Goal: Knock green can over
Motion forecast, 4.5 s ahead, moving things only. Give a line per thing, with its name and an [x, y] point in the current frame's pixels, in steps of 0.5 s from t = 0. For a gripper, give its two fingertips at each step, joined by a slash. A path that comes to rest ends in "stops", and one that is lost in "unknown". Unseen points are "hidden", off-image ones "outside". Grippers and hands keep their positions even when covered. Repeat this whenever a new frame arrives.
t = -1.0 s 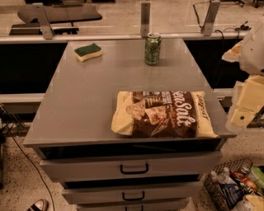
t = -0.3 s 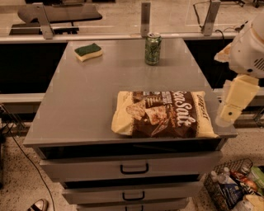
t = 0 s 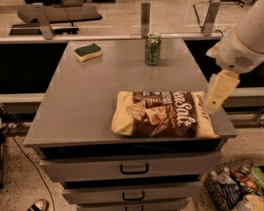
green can: [153, 49] [153, 49] [153, 49] [153, 49] [153, 49] [146, 54] [140, 58] [133, 62] [125, 65] [126, 66]
robot gripper: [207, 110]/[207, 54] [190, 96]/[199, 48] [176, 86]/[189, 45] [163, 79]/[178, 43] [150, 72]/[167, 41] [144, 70]/[161, 41] [138, 69]/[154, 41] [135, 69]/[149, 43] [136, 73]/[148, 47] [141, 73]/[151, 45]

